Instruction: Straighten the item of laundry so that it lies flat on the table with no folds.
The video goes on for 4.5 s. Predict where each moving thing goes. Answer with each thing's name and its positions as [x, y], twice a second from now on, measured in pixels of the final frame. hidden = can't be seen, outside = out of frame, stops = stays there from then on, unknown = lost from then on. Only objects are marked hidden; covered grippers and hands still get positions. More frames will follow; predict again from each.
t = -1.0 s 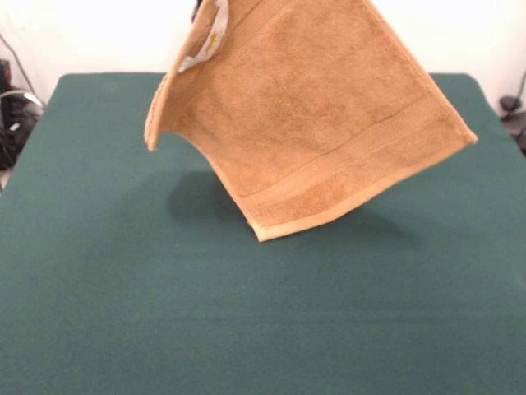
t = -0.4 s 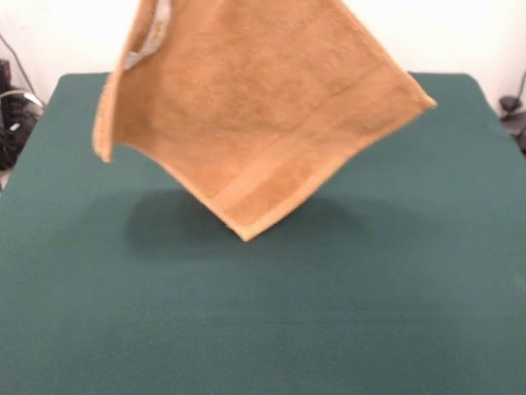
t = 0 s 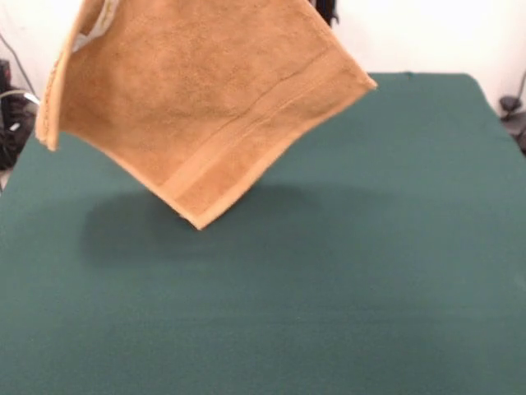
orange towel: [194, 81] [176, 78] [104, 75] [65, 84] [68, 113] [48, 116] [66, 123] [218, 140] [263, 156] [334, 179]

